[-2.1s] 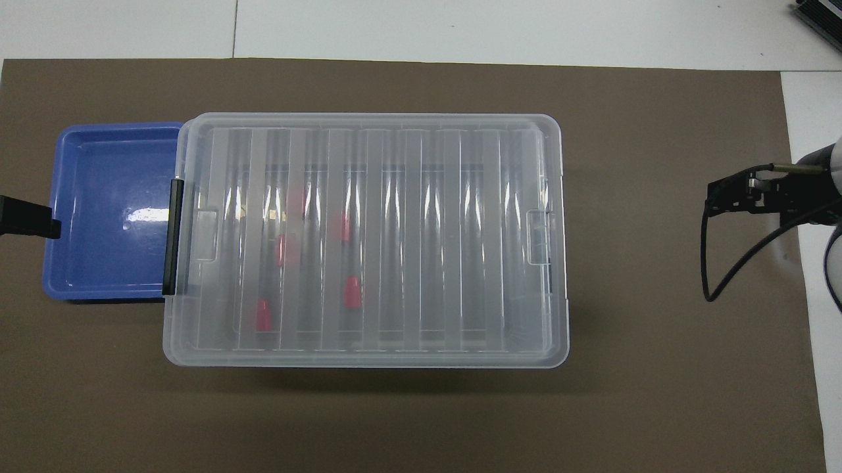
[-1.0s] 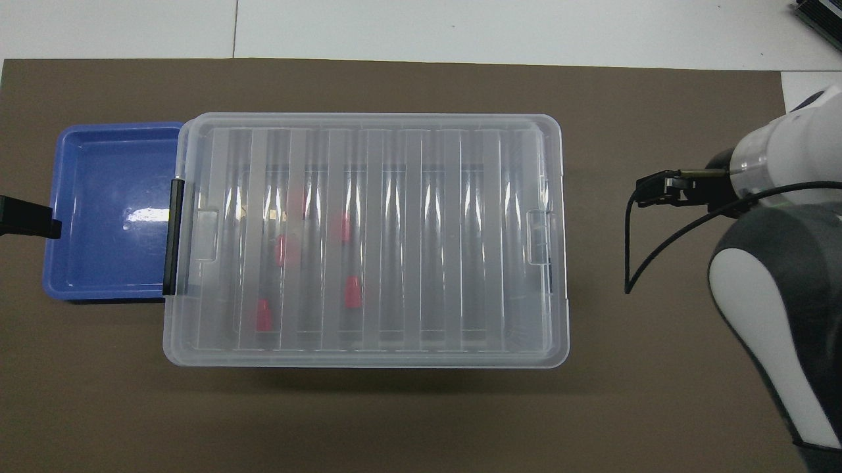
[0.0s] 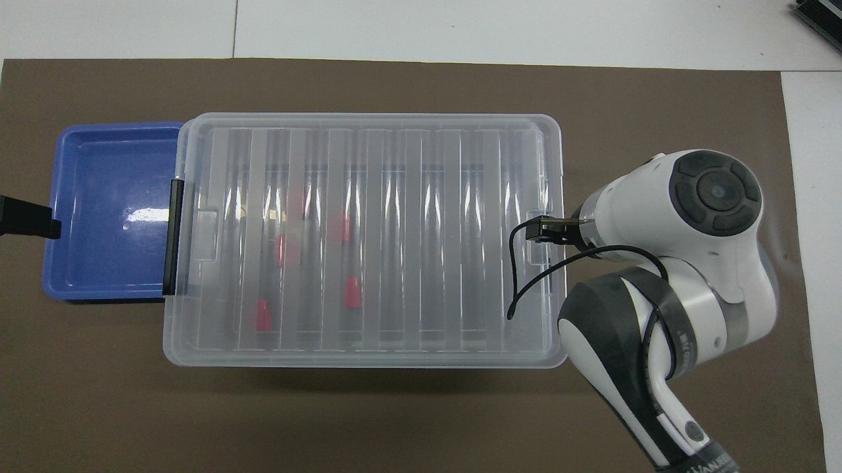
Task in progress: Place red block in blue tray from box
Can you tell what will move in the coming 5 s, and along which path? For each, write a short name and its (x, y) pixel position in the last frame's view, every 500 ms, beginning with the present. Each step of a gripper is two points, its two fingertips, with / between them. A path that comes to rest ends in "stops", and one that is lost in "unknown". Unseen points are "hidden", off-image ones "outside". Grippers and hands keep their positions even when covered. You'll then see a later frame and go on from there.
clear plastic lid: (368, 239) (369, 239) (410, 239) (461, 239) (512, 239) stops
robot's left gripper: (50, 228)/outside (50, 228)/outside (50, 228)/outside (50, 228)/outside (50, 228)/outside (51, 228)/outside (71, 226)/outside (181, 218)/(110, 230) (250, 236)/(191, 243) (284, 241)/(233, 247) (301, 247)/(257, 252)
robot's right gripper: (596, 241)/(541, 236) (605, 251)/(552, 246) (636, 248)/(582, 251) (699, 238)/(645, 251) (739, 236)/(687, 253) (747, 232)/(694, 250) (776, 219)/(710, 221) (762, 216)/(692, 202) (767, 215)/(696, 200) stops

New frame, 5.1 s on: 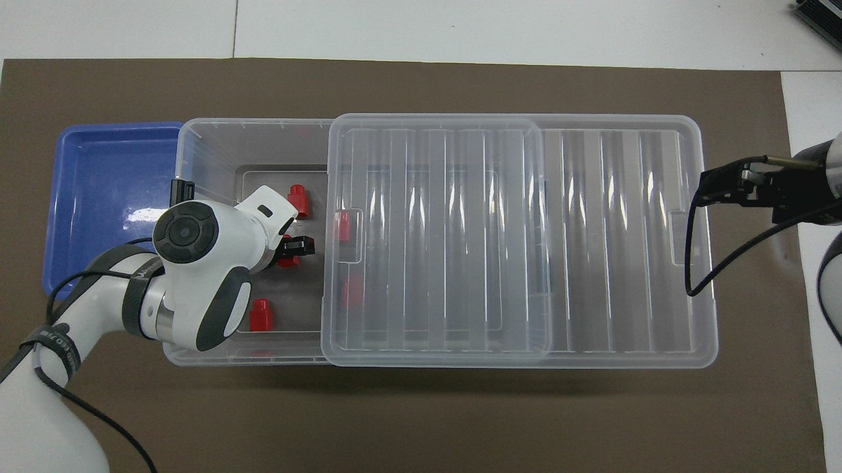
clear plastic lid: (518, 239) (518, 239) (518, 239) (518, 239) (518, 239) (518, 239) (518, 239) (517, 239) (476, 239) (422, 239) (388, 239)
red block: (286, 251) (286, 251) (284, 251) (268, 240) (158, 219) (83, 206) (85, 209) (106, 220) (120, 222) stops
robot's left gripper: (300, 247)/(259, 252) (296, 247)/(266, 251) (291, 248)/(274, 250) (276, 236)/(257, 238) (186, 212)/(163, 213) (65, 201)/(42, 199) (97, 207)/(77, 206) (113, 219)/(95, 219) (125, 219)/(108, 220) (131, 215)/(92, 216) (86, 202)/(27, 203)
robot's right gripper: (771, 215)/(701, 199) (772, 214)/(701, 199) (772, 214)/(701, 199) (772, 214)/(701, 199) (772, 214)/(701, 199) (765, 203)/(725, 192) (740, 218)/(739, 217) (715, 217)/(715, 217) (670, 217)/(669, 217) (615, 223)/(615, 223) (585, 229)/(585, 229)

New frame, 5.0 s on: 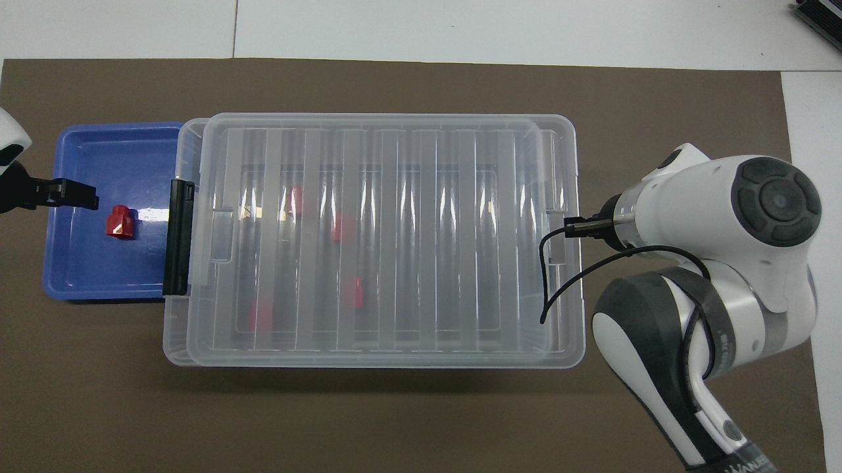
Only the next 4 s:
robot's left gripper: (90, 201)/(31, 202) (18, 232)/outside (86, 223)/(13, 220) (92, 226)/(19, 224) (99, 226)/(27, 223) (92, 226)/(19, 224) stops
robot's right gripper: (585, 229)/(585, 229) (577, 231)/(576, 231) (602, 234)/(591, 234) (745, 222)/(687, 208) (799, 213)/(730, 195) (788, 223)/(717, 206) (781, 225)/(708, 211) stops

